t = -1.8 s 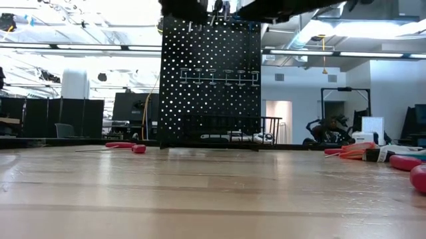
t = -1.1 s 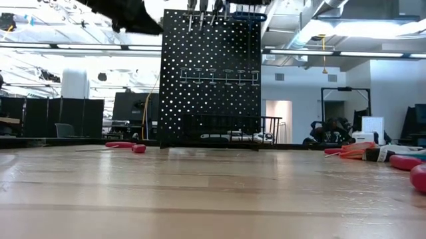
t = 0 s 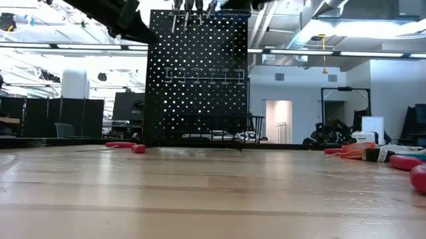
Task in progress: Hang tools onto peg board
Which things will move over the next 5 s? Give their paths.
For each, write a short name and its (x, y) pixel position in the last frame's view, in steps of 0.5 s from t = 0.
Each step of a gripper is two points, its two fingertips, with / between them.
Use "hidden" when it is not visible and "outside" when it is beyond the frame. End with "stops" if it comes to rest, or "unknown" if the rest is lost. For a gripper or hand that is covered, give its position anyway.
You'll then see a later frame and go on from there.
robot's left gripper: (154, 42)/(157, 42) (144, 33)/(147, 32) (142, 35)/(145, 34) (142, 35)/(145, 34) (142, 35)/(145, 34) (142, 35)/(145, 34) (142, 36)/(145, 35) (142, 35)/(145, 34) (140, 37)/(142, 36) (137, 45)/(138, 48) (127, 118)/(126, 121)
robot's right gripper: (220, 9)/(220, 9) outside (204, 19)/(204, 19) (207, 15)/(207, 15) (209, 19)/(209, 19) (210, 36)/(210, 36) (202, 22)/(202, 22) (201, 34)/(201, 34) (198, 12)/(198, 12) (239, 35)/(239, 35) (233, 57)/(233, 58)

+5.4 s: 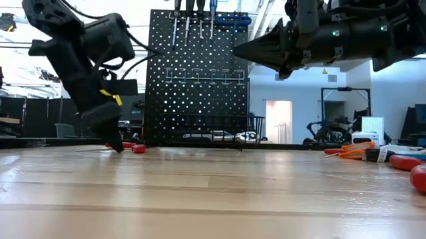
red T-handle hex key: (125, 149) (130, 149) (158, 73) (160, 56) (166, 48) (242, 38) (247, 48) (245, 49) (244, 50) (242, 59) (241, 68)
robot's left gripper: (119, 145)/(121, 148) (132, 151)/(132, 151) (162, 76)/(162, 76) (161, 44)/(161, 44) (170, 55)/(170, 55) (147, 143)/(148, 141) (159, 154)/(161, 154) stops
robot's right gripper: (235, 52)/(235, 53) (234, 59)/(235, 59) (212, 67)/(209, 63) (182, 46)/(178, 41) (179, 51)/(178, 50) (248, 38)/(248, 38) (252, 42)/(253, 42) (251, 32)/(252, 32) (249, 45)/(250, 45) (247, 62)/(248, 62) (249, 48)/(251, 49)

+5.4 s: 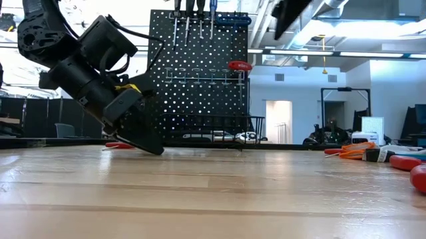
red T-handle hex key: (413, 163) (413, 163) (385, 154) (314, 132) (244, 110) (234, 46) (246, 19) (247, 19) (245, 24) (242, 31) (241, 36)
robot's left gripper: (155, 157)/(157, 156) (158, 154)/(159, 153) (159, 153)/(160, 152) (159, 153)/(160, 152) (171, 134)/(170, 132) (194, 38)/(188, 32) (229, 2)/outside (234, 2)/outside outside (227, 11)/(215, 11) (215, 30)/(201, 41)
robot's right gripper: (280, 35)/(275, 40) (377, 90)/(372, 96) outside outside (252, 126)/(251, 126) (225, 48)/(225, 48) (246, 17)/(245, 17) (250, 23)/(249, 23) (243, 27)/(243, 28) (241, 36)/(240, 36) (242, 43)/(242, 43)

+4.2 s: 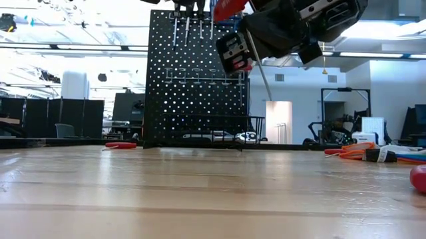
red T-handle hex key: (244, 25) (241, 35) (242, 37) (235, 38) (228, 39) (194, 45) (154, 39) (160, 24) (166, 35) (170, 45) (170, 53)
robot's left gripper: outside (224, 19)/(211, 22) (222, 17)/(211, 22) (226, 27)/(221, 19) (222, 32)/(220, 30) (199, 51)/(199, 51) (148, 35)/(149, 35) (165, 11)/(167, 10) (165, 32)/(167, 32) (167, 40)/(169, 40) (165, 48)/(167, 48)
robot's right gripper: (242, 26)/(242, 26) (239, 37)/(239, 38) (241, 41)/(241, 41) (228, 43)/(228, 43) (225, 39)/(225, 39) (247, 86)/(242, 91) (240, 124)/(237, 125) (227, 130)/(225, 130) (232, 135)/(229, 136) stops

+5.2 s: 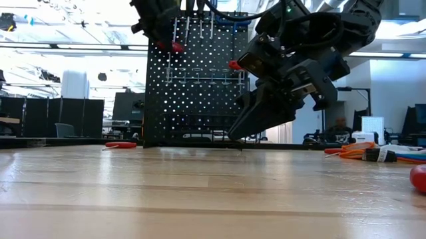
red T-handle hex key: (170, 56) (167, 71) stops
red T-handle hex key: hidden hidden hidden hidden hidden hidden hidden (113, 141) (149, 148) (157, 150) (160, 150)
robot's left gripper: (167, 51)/(169, 51) (164, 52)/(170, 51) (141, 41)/(147, 39) (62, 71)/(58, 61) outside outside outside (132, 131)/(132, 131) (141, 130)/(147, 127) (159, 127)/(163, 128) (168, 140)/(165, 143)

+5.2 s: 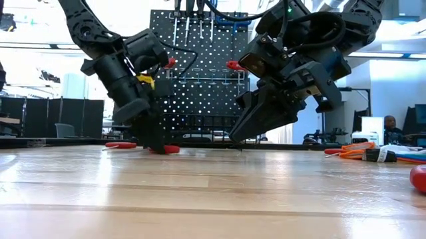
red T-handle hex key: (162, 150) (182, 150) (201, 150) (221, 151) (219, 151) (217, 152) (216, 152) (217, 152) (208, 150) (203, 151) (199, 152)
robot's left gripper: (163, 151)/(160, 154) (154, 141)/(155, 143) (179, 81)/(179, 81) (168, 107)/(168, 107) (160, 120)/(160, 120) (160, 127)/(160, 127) (173, 146)/(173, 147) (174, 146)/(175, 147) (173, 144)/(176, 149) (174, 143)/(177, 148) (177, 144)/(180, 148)
robot's right gripper: (236, 138)/(232, 138) (236, 138)/(232, 138) (236, 138)/(233, 138) (235, 130)/(237, 130) (215, 140)/(215, 141) (226, 137)/(227, 136) (217, 125)/(214, 124) (213, 151)/(210, 149) (203, 142)/(202, 143) (216, 134)/(215, 137) (214, 158)/(208, 156)

